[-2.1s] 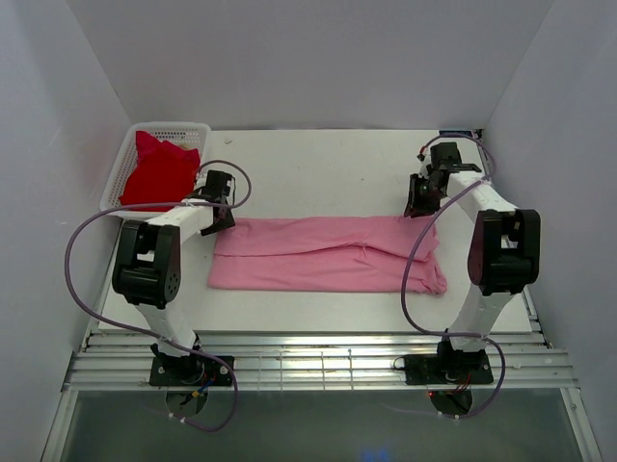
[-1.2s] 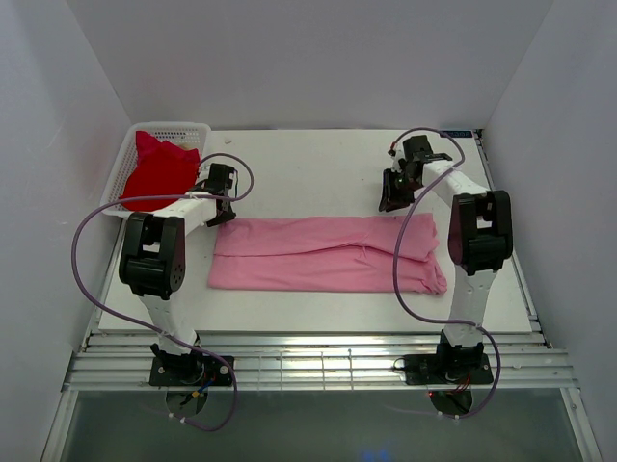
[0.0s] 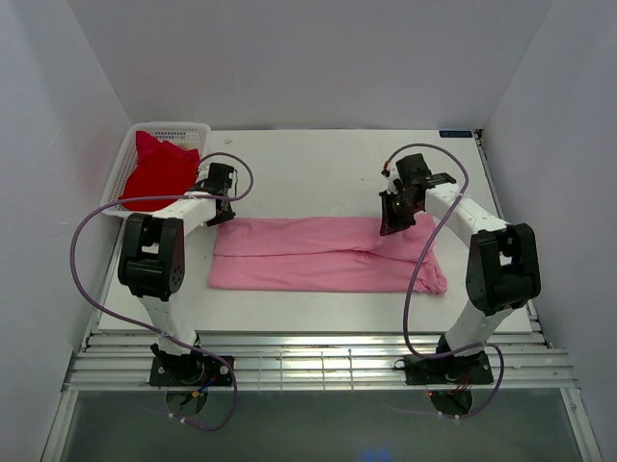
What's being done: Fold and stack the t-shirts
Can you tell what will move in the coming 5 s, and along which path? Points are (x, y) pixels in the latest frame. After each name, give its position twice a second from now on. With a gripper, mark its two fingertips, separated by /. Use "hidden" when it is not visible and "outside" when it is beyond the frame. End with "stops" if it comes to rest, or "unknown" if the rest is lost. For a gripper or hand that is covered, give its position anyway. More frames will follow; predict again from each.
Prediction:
robot's right gripper: (382, 233)/(382, 233) (374, 257)/(378, 257) (385, 240)/(387, 240) (400, 234)/(400, 234) (401, 236)/(401, 236) (404, 240)/(404, 240) (407, 242)/(407, 242) (415, 245)/(415, 245) (415, 231)/(415, 231) (420, 234)/(420, 234) (422, 227)/(422, 227)

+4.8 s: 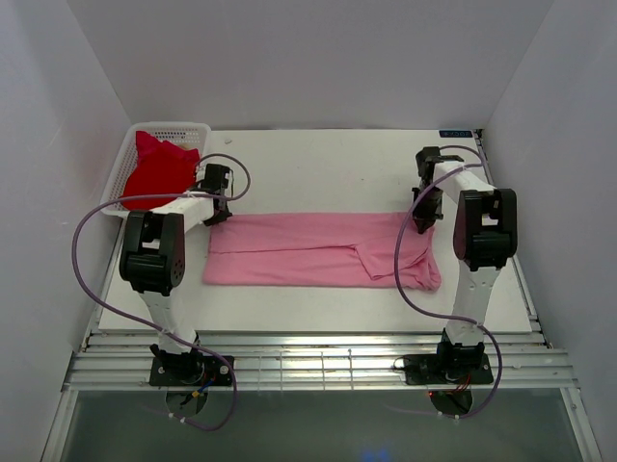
pink t-shirt: (322, 249) (330, 233) stops
robot's left gripper: (215, 221)/(215, 221) (215, 214)/(221, 212) (253, 174)/(277, 169) (346, 228)/(370, 231) (357, 237)/(381, 238) (369, 247)/(388, 247) (379, 248)/(394, 248) (386, 248)/(389, 248) (375, 253)/(377, 253) (372, 253)/(374, 253) (370, 253)/(375, 253)
robot's right gripper: (422, 232)/(422, 232) (424, 208)/(424, 208) (432, 184)/(439, 185) (428, 230)/(434, 231) (428, 235)/(433, 236) (428, 237)/(433, 238) (429, 237)/(432, 238) (430, 238)/(431, 238) (431, 226)/(437, 227) (431, 229)/(436, 230) (429, 247)/(434, 248)

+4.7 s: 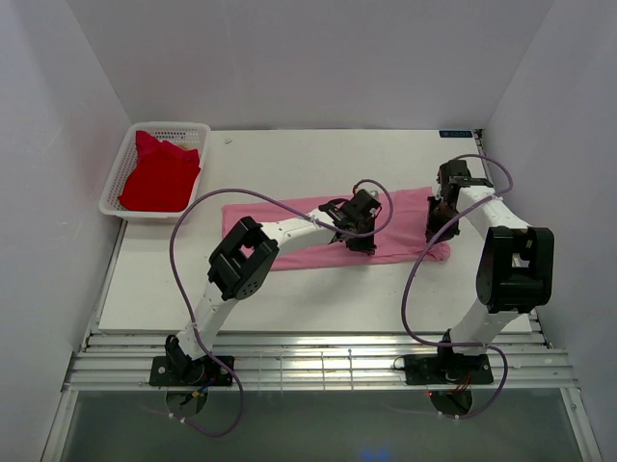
pink t-shirt: (334, 231) (334, 231) (334, 231) (334, 231) (335, 236) (340, 250) (339, 249) (339, 249) (341, 245) (343, 241) (343, 234)
robot's left gripper: (372, 253)/(374, 253) (365, 251)/(380, 252) (304, 213)/(304, 213) (277, 245)/(277, 245) (282, 250)/(282, 250) (337, 290)/(337, 290) (373, 246)/(374, 246) (327, 209)/(327, 209) (326, 239)/(326, 239) (329, 236)/(329, 236) (329, 228)/(329, 228)
robot's right gripper: (429, 240)/(435, 241) (431, 250)/(436, 251) (431, 234)/(431, 234) (425, 250)/(425, 250) (425, 243)/(425, 243) (408, 192)/(408, 192) (394, 159)/(394, 159) (380, 208)/(380, 208) (388, 234)/(388, 234) (383, 232)/(383, 232) (374, 207)/(374, 207)

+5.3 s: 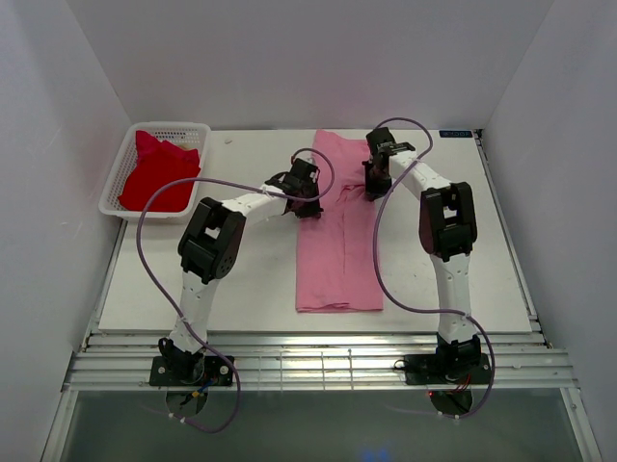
pink t-shirt: (340, 224) (340, 227) (340, 227) (340, 227) (340, 227) (340, 227) (341, 226) (344, 220) (344, 212) (345, 201) (345, 197)
robot's left gripper: (319, 215)/(319, 215) (326, 219)/(326, 219) (319, 219)/(339, 221) (282, 285)/(301, 287) (284, 296)/(304, 297) (287, 303)/(305, 304) (293, 307)/(294, 307) (296, 309)/(296, 309) (310, 257)/(310, 257) (322, 218)/(322, 218) (320, 196)/(320, 196)
robot's right gripper: (372, 199)/(372, 199) (379, 211)/(379, 211) (383, 217)/(389, 217) (357, 298)/(368, 297) (357, 312)/(369, 312) (363, 320)/(376, 320) (364, 320)/(364, 320) (369, 317)/(369, 317) (364, 269)/(364, 269) (366, 228)/(366, 228) (377, 211)/(377, 211)

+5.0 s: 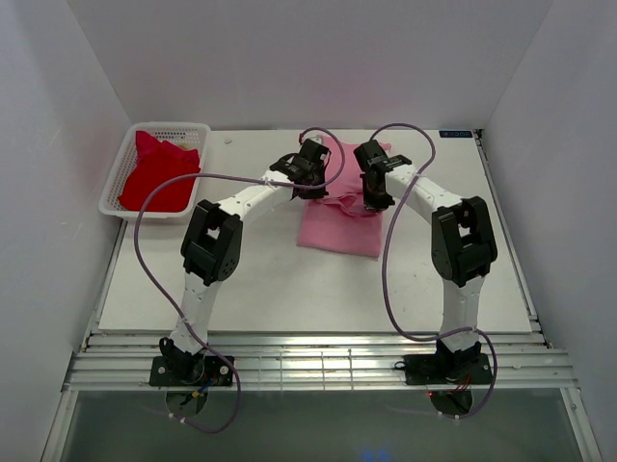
pink t-shirt: (345, 197) (345, 196) (345, 196) (345, 198) (348, 209) (349, 216) (349, 220) (349, 221) (350, 221) (350, 221) (352, 236)
robot's left gripper: (320, 196)/(320, 196) (307, 198)/(324, 198) (323, 188)/(323, 188) (345, 244)/(345, 244) (351, 260)/(351, 260) (356, 281)/(356, 281) (327, 246)/(355, 250) (300, 270)/(327, 275) (296, 271)/(321, 274) (313, 272)/(316, 273) (308, 292)/(309, 292)
robot's right gripper: (377, 211)/(377, 211) (374, 207)/(382, 207) (373, 186)/(373, 186) (350, 213)/(350, 213) (337, 212)/(337, 212) (331, 195)/(331, 195) (362, 227)/(377, 226) (376, 270)/(397, 270) (377, 272)/(392, 272) (382, 271)/(382, 271) (386, 285)/(386, 285)

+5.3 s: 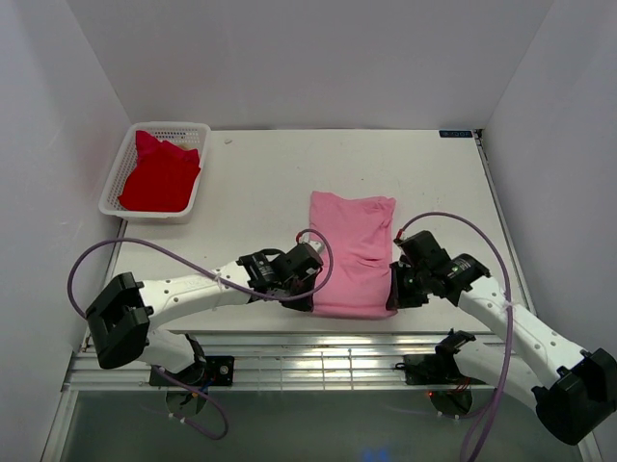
pink t-shirt: (353, 256) (356, 255) (354, 250) (354, 246) (357, 244) (358, 241) (357, 232) (357, 227) stops
robot's left gripper: (310, 308)/(310, 308) (318, 286)/(318, 286) (312, 266)/(313, 266) (309, 248)/(310, 248) (318, 236)/(319, 236) (320, 228)/(320, 228) (311, 215)/(327, 214) (302, 198)/(329, 193) (330, 219)/(357, 217) (322, 226)/(349, 224) (322, 226)/(348, 224)
robot's right gripper: (389, 305)/(389, 305) (387, 286)/(387, 286) (388, 263)/(388, 263) (392, 243)/(392, 243) (400, 228)/(400, 228) (395, 217)/(395, 217) (387, 196)/(393, 196) (389, 180)/(404, 180) (380, 212)/(406, 212) (377, 218)/(401, 221) (368, 221)/(385, 222)

